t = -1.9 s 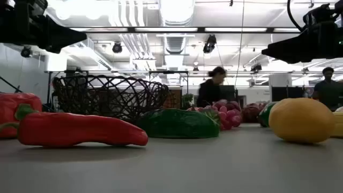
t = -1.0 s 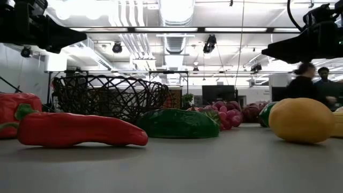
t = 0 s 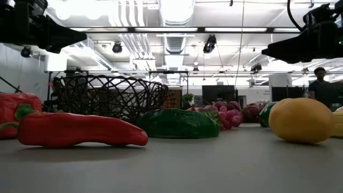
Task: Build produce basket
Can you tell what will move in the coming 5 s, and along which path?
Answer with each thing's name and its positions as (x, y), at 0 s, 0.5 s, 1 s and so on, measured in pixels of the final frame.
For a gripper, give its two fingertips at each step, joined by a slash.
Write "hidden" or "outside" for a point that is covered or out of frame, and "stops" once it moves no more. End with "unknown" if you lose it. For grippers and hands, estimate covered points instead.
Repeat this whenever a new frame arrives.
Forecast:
robot's left gripper: (87, 41)/(87, 41) (87, 41)/(87, 41) (87, 41)/(87, 41) (87, 41)/(87, 41) (87, 41)/(87, 41) (87, 41)/(87, 41) (88, 24)/(88, 23) outside outside outside outside
robot's right gripper: (268, 60)/(262, 62) (268, 60)/(262, 62) (268, 60)/(262, 62) (268, 60)/(262, 62) (268, 60)/(262, 61) (267, 55)/(262, 65) (266, 53)/(262, 65) (265, 43)/(261, 56) (262, 45)/(261, 57) (263, 36)/(261, 50) (261, 25)/(259, 38)

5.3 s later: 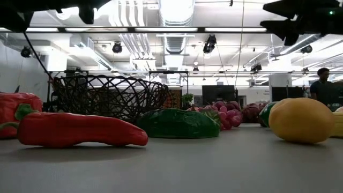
red-orange mango: (199, 116) (199, 116) (199, 116) (199, 116) (199, 116) (199, 116) (199, 116) (199, 116) (197, 116) (195, 116) (192, 116)
robot's left gripper: outside outside (128, 0)/outside (126, 5)/(126, 5) (122, 10)/(122, 10) stops
robot's right gripper: (254, 20)/(253, 31) (232, 18)/(233, 28) (208, 15)/(212, 26) (198, 46)/(206, 52) (204, 82)/(216, 86) (197, 107)/(210, 109) (197, 113)/(209, 112) (200, 113)/(205, 112) (199, 112)/(205, 112) (192, 114)/(202, 114) (191, 120)/(200, 120)

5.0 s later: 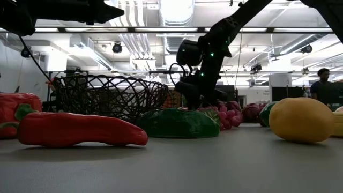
red-orange mango: (192, 116) (190, 99) (183, 65) (169, 54) (152, 61) (134, 69) (124, 81) (120, 95) (123, 97) stops
robot's left gripper: (122, 12)/(123, 12) (122, 12)/(123, 12) (122, 12)/(122, 12) (121, 9)/(121, 9) (114, 2)/(115, 2) outside stops
robot's right gripper: (191, 120)/(200, 120) (193, 105)/(200, 106) (191, 64)/(197, 67) (161, 48)/(167, 52) (142, 55)/(149, 58) (132, 65)/(139, 69) (127, 87)/(134, 89) (126, 99)/(132, 100) (129, 101)/(137, 100) stops

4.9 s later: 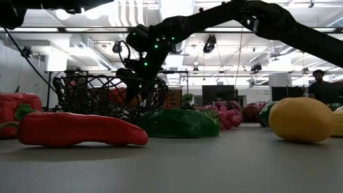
red-orange mango: (124, 98) (122, 96) (124, 95) (122, 95) (121, 98) (120, 104) (119, 109) stops
robot's left gripper: outside outside outside outside (112, 0)/(112, 0) (112, 0)/(112, 0) (117, 2)/(117, 2) (131, 1)/(132, 1) (149, 15)/(149, 15) (172, 28)/(172, 27) (179, 61)/(179, 53)
robot's right gripper: (129, 101)/(138, 101) (129, 101)/(135, 99) (136, 99)/(139, 94) (135, 99)/(138, 93) (135, 100)/(138, 92) (144, 83)/(147, 75) (175, 48)/(175, 49) (193, 48)/(190, 49) (221, 43)/(214, 43) (250, 22)/(240, 24) (257, 19)/(246, 22)

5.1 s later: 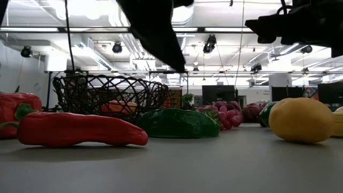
green cucumber: (177, 124) (178, 115) (179, 106) (181, 96) (166, 87) (151, 78) (145, 86) (146, 94) (148, 101) (149, 103) (151, 104)
robot's left gripper: (180, 71)/(179, 65) (177, 116)/(176, 118) (177, 116)/(177, 116) (183, 82)/(183, 81) (167, 37)/(168, 37) (153, 63)/(155, 63) (144, 74)/(147, 74) (151, 82)/(153, 82) (148, 87)/(154, 86) (146, 88)/(154, 88) (149, 89)/(157, 88)
robot's right gripper: (257, 21)/(246, 24) (257, 25)/(246, 29) (256, 28)/(246, 31) (256, 29)/(246, 32) (256, 30)/(245, 33) stops

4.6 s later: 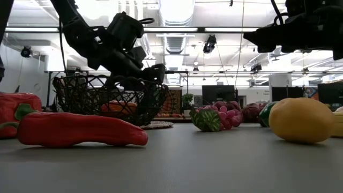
robot's left gripper: (146, 88)/(154, 88) (149, 89)/(157, 88) (145, 88)/(158, 87) (145, 68)/(158, 64) (161, 36)/(169, 24) (157, 10)/outside (157, 5)/outside outside outside stops
robot's right gripper: (255, 32)/(245, 36) (255, 32)/(245, 36) (255, 32)/(245, 36) (254, 32)/(244, 35) (253, 32)/(244, 37) (250, 48)/(242, 54) (243, 44)/(236, 48) (220, 72)/(214, 73) (213, 114)/(205, 109) (208, 121)/(205, 118) (202, 103)/(202, 103)

